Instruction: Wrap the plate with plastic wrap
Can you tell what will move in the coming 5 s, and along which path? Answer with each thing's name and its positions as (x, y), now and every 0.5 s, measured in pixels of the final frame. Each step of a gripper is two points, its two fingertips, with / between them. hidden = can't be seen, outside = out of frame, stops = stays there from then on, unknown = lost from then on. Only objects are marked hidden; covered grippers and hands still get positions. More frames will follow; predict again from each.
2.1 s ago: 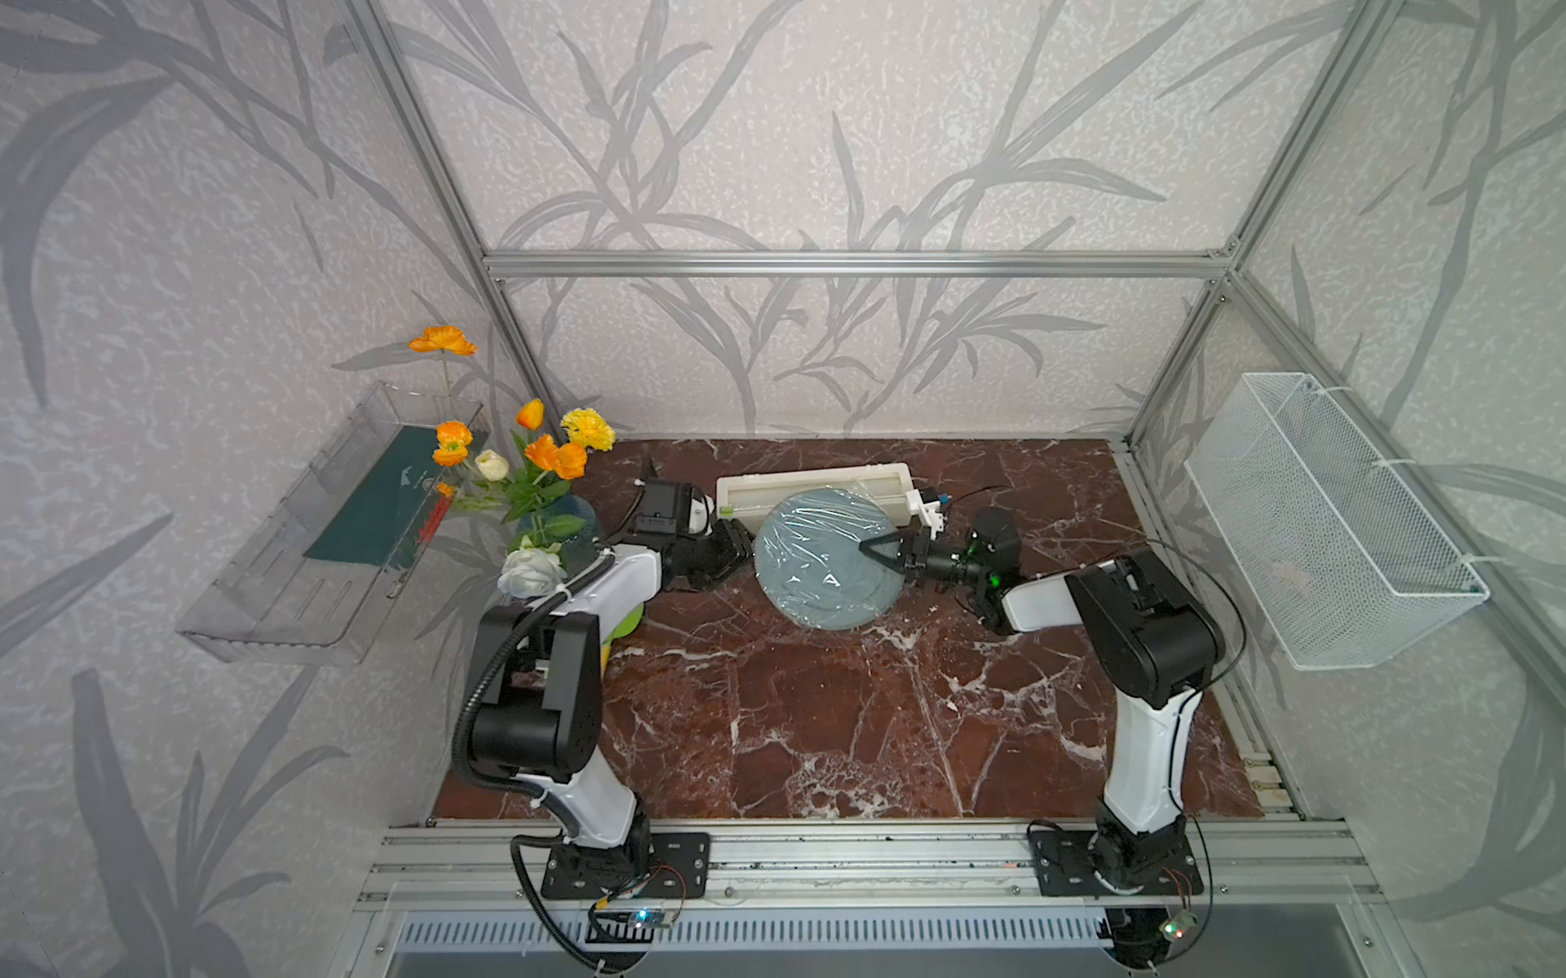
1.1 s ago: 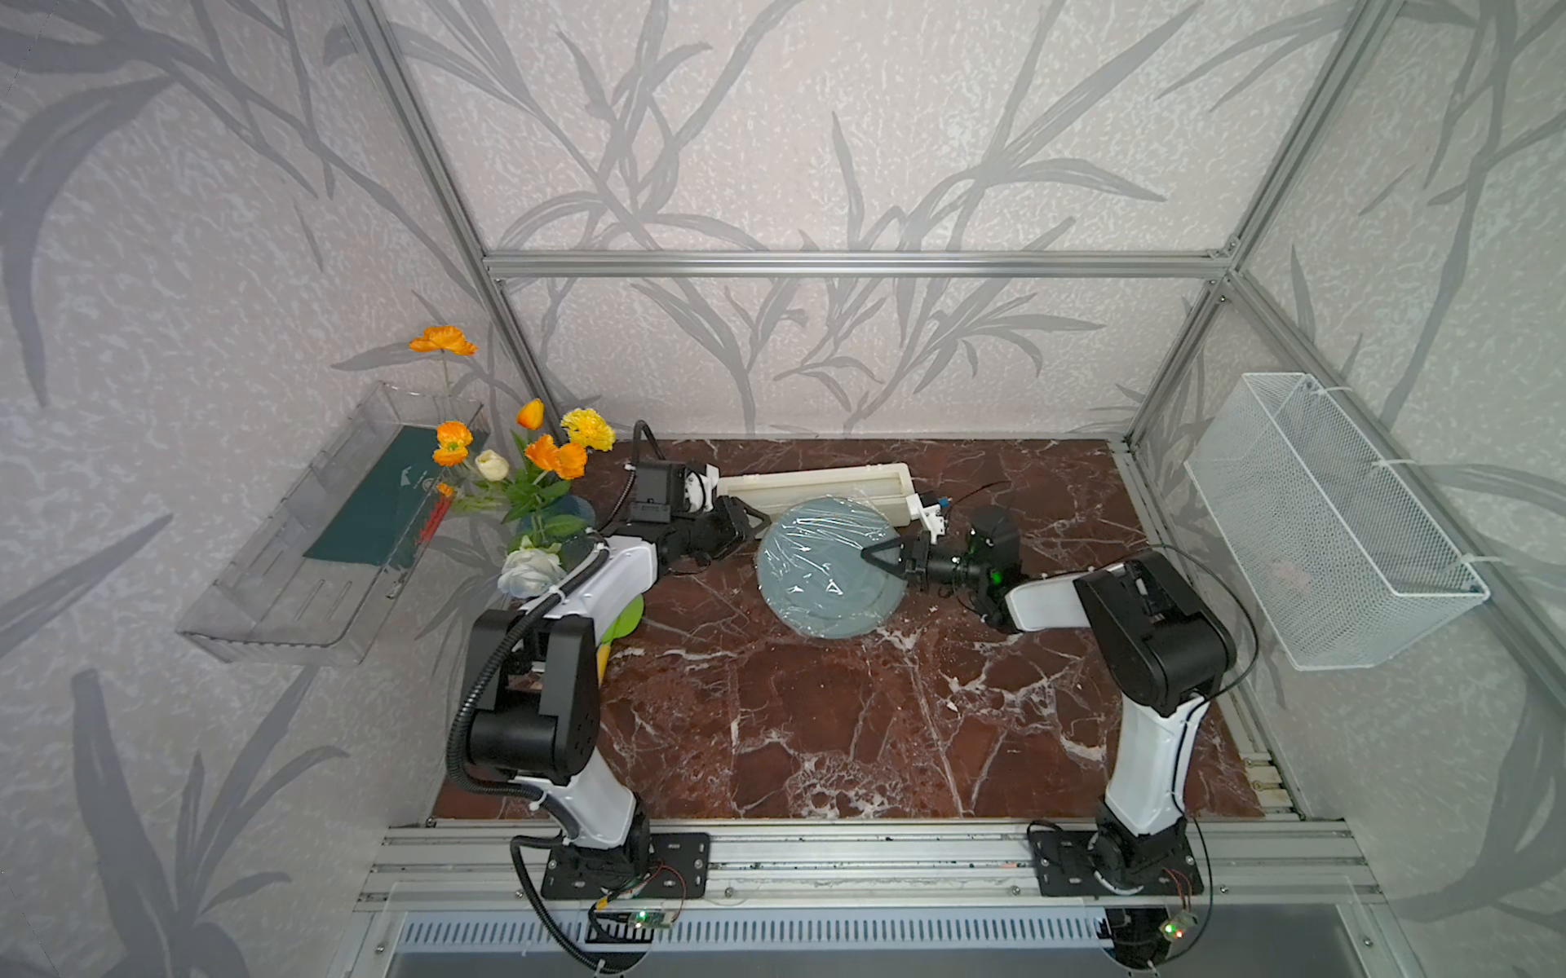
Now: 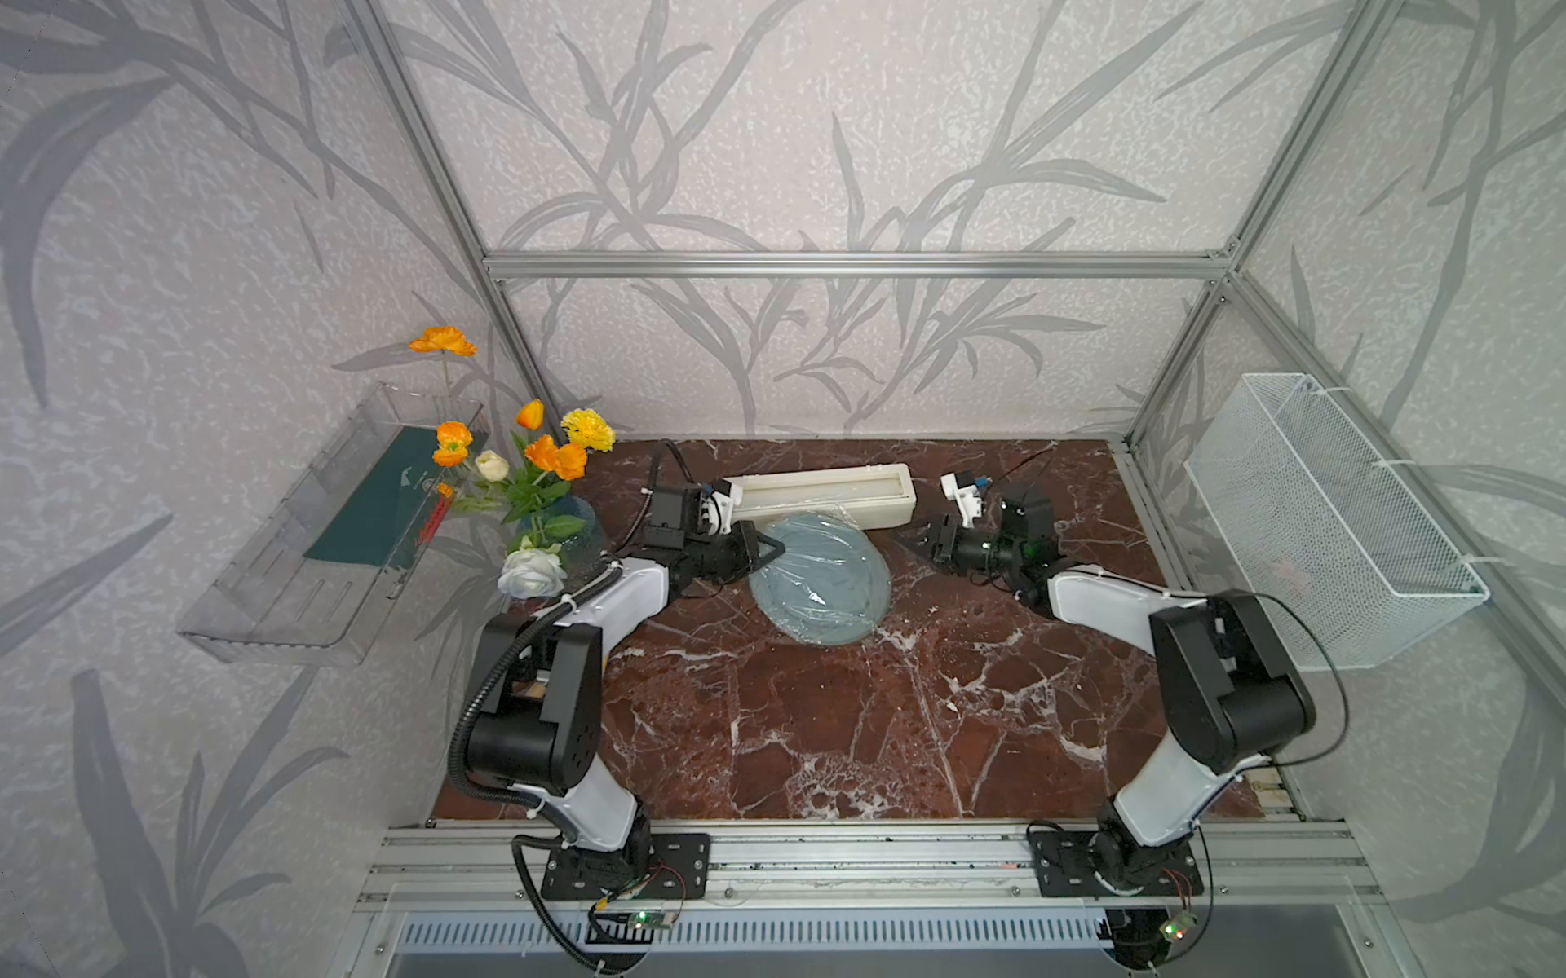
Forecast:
grey-blue plate covered in plastic wrap: (820, 577) (830, 589) (831, 589) (834, 589) (821, 578) (798, 549) (798, 538) (799, 536) (800, 537) (794, 534) (791, 519)
robot's left gripper: (780, 548)/(782, 547) (791, 553)/(793, 552) (797, 554)/(799, 553) (798, 550)/(800, 549) (789, 546)/(792, 545) (752, 532)/(755, 531) (757, 519)/(760, 519) (758, 519)/(761, 519) (756, 522)/(759, 522) (753, 519)/(756, 519) (744, 504)/(747, 503)
robot's right gripper: (889, 534)/(899, 544) (843, 520)/(855, 522) (838, 517)/(851, 517) (836, 524)/(849, 524) (844, 532)/(860, 536) (859, 562)/(876, 578) (839, 566)/(850, 582) (839, 573)/(840, 575) (843, 588)/(844, 589) (842, 582)/(843, 584) (851, 585)/(860, 599)

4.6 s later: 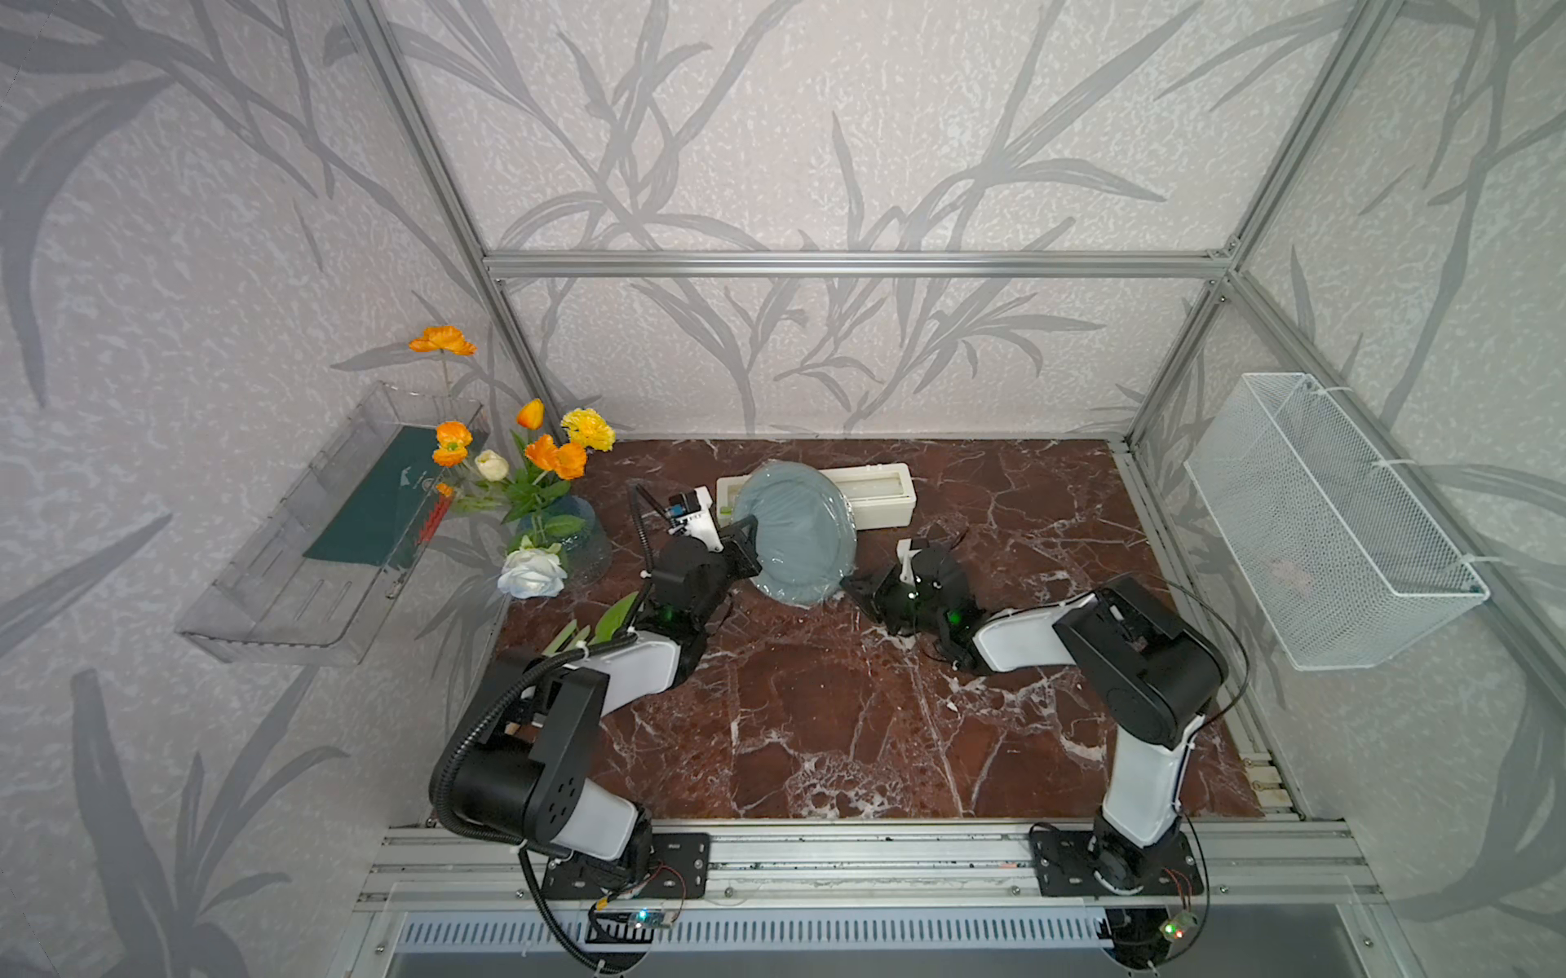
grey-blue plate covered in plastic wrap: (793, 533) (790, 516) (795, 521) (795, 521) (798, 531) (820, 597) (820, 613) stops
robot's left gripper: (751, 519)/(753, 518) (745, 505)/(748, 504) (750, 510)/(752, 509) (749, 512)/(752, 511) (724, 521)/(748, 505) (667, 551)/(715, 527) (680, 552)/(728, 532) (679, 563)/(733, 545) (661, 568)/(720, 552) (643, 559)/(707, 555) (610, 580)/(671, 571)
robot's right gripper: (841, 582)/(844, 587) (851, 577)/(864, 595) (839, 556)/(859, 580) (840, 536)/(842, 540) (846, 538)/(847, 540) (867, 591)/(868, 594) (891, 588)/(900, 603) (913, 534)/(951, 538) (1007, 600)/(1061, 592) (1014, 566)/(1075, 564) (1012, 565)/(1072, 562)

